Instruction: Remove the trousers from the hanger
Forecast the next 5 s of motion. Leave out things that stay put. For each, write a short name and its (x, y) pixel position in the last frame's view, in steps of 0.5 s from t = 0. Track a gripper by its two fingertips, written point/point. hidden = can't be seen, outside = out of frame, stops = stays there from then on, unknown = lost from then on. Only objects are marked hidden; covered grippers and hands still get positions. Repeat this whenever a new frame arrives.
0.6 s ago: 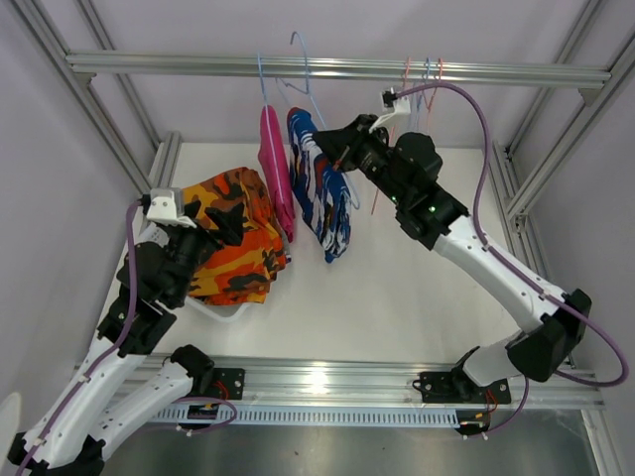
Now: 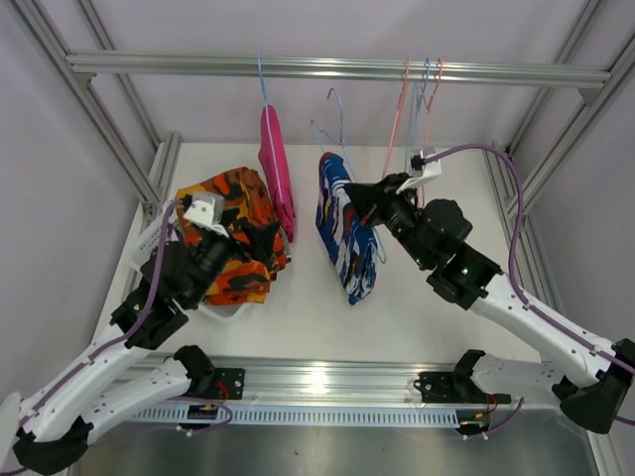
blue patterned trousers: (346, 229) (348, 230) (350, 231) (352, 232) (354, 233) (356, 235) (358, 236) (360, 237) (362, 238) stops
light blue wire hanger: (346, 178) (350, 184) (354, 189) (358, 194) (362, 200) (366, 205) (370, 210) (375, 216) (379, 221) (383, 226) (387, 232)
left gripper: (237, 209)/(279, 222) (248, 213)/(289, 226) (259, 217)/(298, 230) (270, 221)/(308, 234) (280, 225)/(318, 238) (291, 229)/(328, 241) (302, 233)/(338, 245) (313, 237)/(347, 249) (324, 241)/(357, 253) (335, 245)/(367, 257) (345, 249)/(377, 261)
right gripper: (343, 185)/(346, 189) (347, 190)/(350, 195) (351, 196)/(354, 200) (355, 201)/(358, 205) (359, 206)/(362, 210) (363, 211)/(366, 215) (368, 216)/(370, 220) (372, 221)/(374, 225) (376, 226)/(378, 230) (380, 231)/(382, 236) (384, 236)/(386, 241)

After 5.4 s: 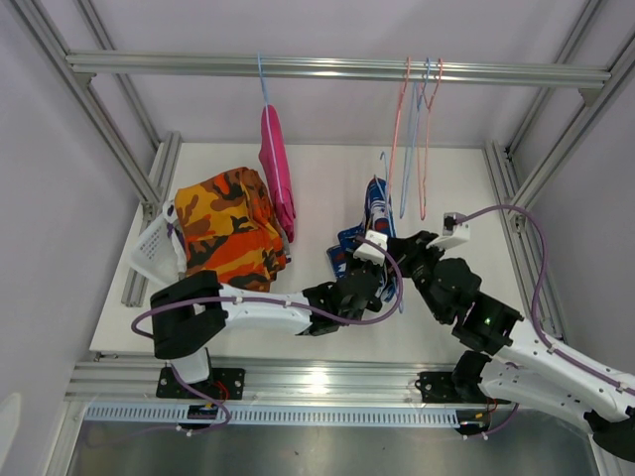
blue patterned trousers: (367, 241) (366, 243) (365, 245) (364, 246) (362, 248) (361, 250) (360, 252) (359, 253) (358, 255) stops
light blue wire hanger: (390, 236) (391, 238) (391, 239) (392, 241) (393, 242) (393, 244) (394, 245) (395, 247) (395, 248) stops
left gripper: (354, 252)/(385, 264) (355, 254)/(385, 266) (356, 257)/(386, 269) (357, 259)/(386, 271) (358, 262)/(387, 273) (358, 264)/(387, 276) (359, 267)/(388, 278) (360, 269)/(388, 281) (361, 272)/(389, 283) (362, 274)/(389, 285) (363, 277)/(390, 288)

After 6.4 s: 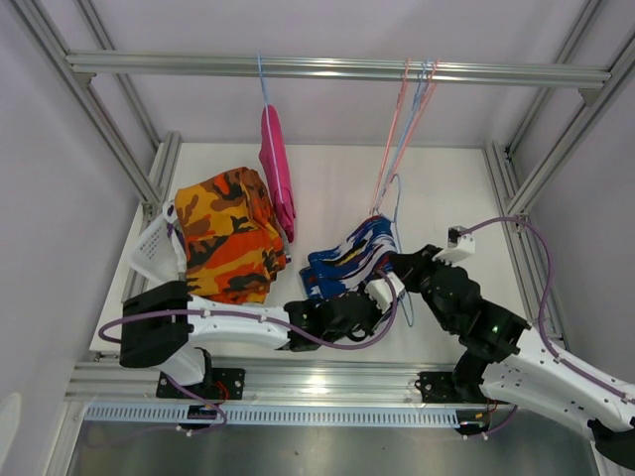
blue patterned trousers: (352, 264) (352, 264) (352, 264) (352, 263) (352, 263) (351, 263) (351, 263) (352, 263) (356, 269) stops
left gripper: (365, 284)/(391, 295) (364, 282)/(390, 292) (363, 280)/(390, 289) (363, 278)/(389, 286) (362, 276)/(389, 283) (361, 274)/(388, 280) (360, 272)/(387, 277) (358, 270)/(386, 274) (343, 257)/(370, 263) (326, 241)/(360, 251) (342, 257)/(369, 270)

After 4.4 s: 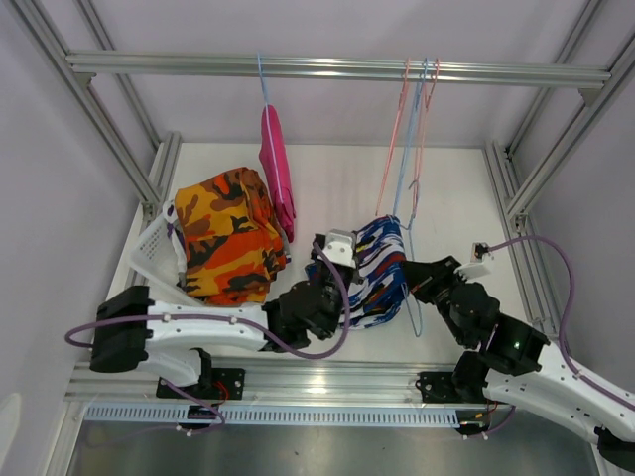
blue patterned trousers: (361, 274) (361, 274) (358, 264) (357, 261) (357, 258) (355, 257) (356, 261) (358, 263) (357, 263) (343, 255) (322, 248)
light blue wire hanger: (409, 261) (403, 258) (400, 244) (399, 243) (397, 241) (396, 242) (394, 247) (390, 252) (390, 256) (385, 252) (374, 249)
left gripper: (321, 237)/(357, 246) (340, 254)/(367, 267) (348, 266)/(375, 280) (352, 263)/(378, 279) (357, 260)/(382, 277) (351, 254)/(378, 269) (347, 248)/(373, 259) (349, 240)/(368, 248) (350, 234)/(360, 238) (324, 219)/(332, 224) (301, 218)/(309, 223)
right gripper: (400, 262)/(402, 266) (393, 260)/(395, 264) (391, 242)/(393, 246) (388, 242)/(390, 246) (387, 241)/(389, 245) (385, 243)/(387, 247) (382, 250)/(384, 254) (379, 256)/(381, 260) (378, 262)/(380, 266) (381, 268)/(383, 272) (374, 271)/(376, 275)

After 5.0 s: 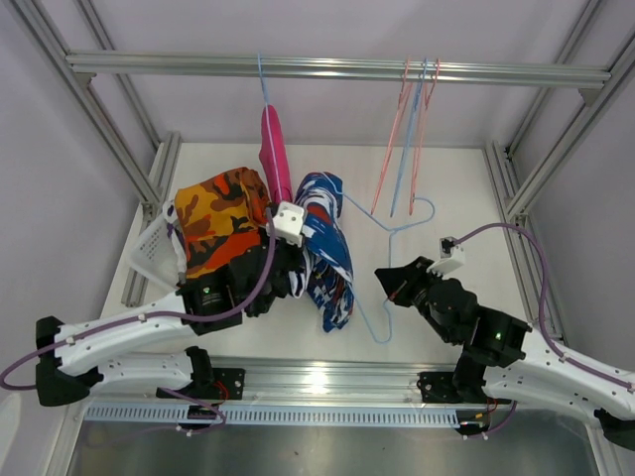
blue patterned trousers: (321, 248) (314, 232) (273, 219) (228, 212) (199, 215) (131, 226) (176, 239) (216, 241) (229, 238) (235, 236) (237, 236)
light blue wire hanger: (374, 249) (369, 242) (374, 252) (380, 260) (382, 258) (377, 258) (379, 256) (379, 257) (380, 258) (393, 259) (414, 262)
left gripper: (301, 218)/(309, 223) (268, 197)/(275, 203) (234, 184)/(241, 192) (196, 177)/(202, 186) (158, 181)/(164, 189) (106, 193)/(114, 199) (152, 192)/(161, 195) (196, 189)/(205, 191) (214, 203)/(232, 206) (222, 206)/(247, 212) (225, 196)/(254, 209)
right gripper: (374, 271)/(376, 275) (373, 267)/(375, 271) (378, 269)/(380, 273) (383, 271)/(385, 275) (386, 268)/(388, 272) (381, 269)/(383, 273) (383, 266)/(385, 270) (384, 268)/(386, 271) (385, 267)/(387, 271) (397, 268)/(398, 272) (417, 271)/(418, 275)

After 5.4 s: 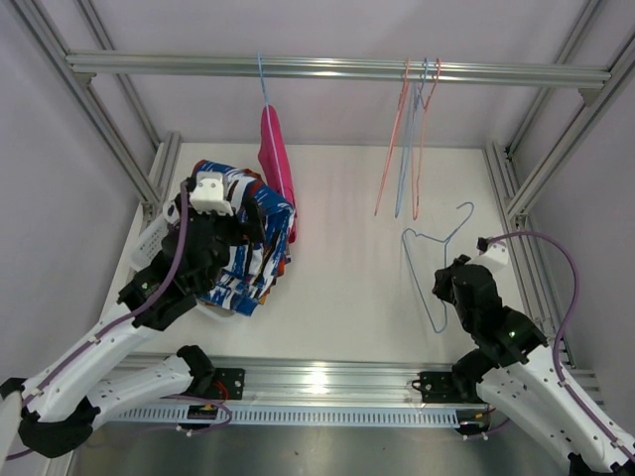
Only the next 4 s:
light blue wire hanger: (434, 264) (461, 212) (475, 183) (468, 148) (441, 120) (439, 129) (437, 139) stops
left gripper: (227, 187)/(261, 206) (208, 192)/(245, 211) (201, 193)/(241, 210) stops
right gripper: (435, 273)/(435, 278) (460, 219)/(459, 224) (472, 187)/(471, 192) (456, 155)/(458, 159) (429, 128)/(431, 131) (427, 133)/(433, 132) (425, 140)/(434, 135) (420, 200)/(434, 201) (418, 258)/(436, 266)

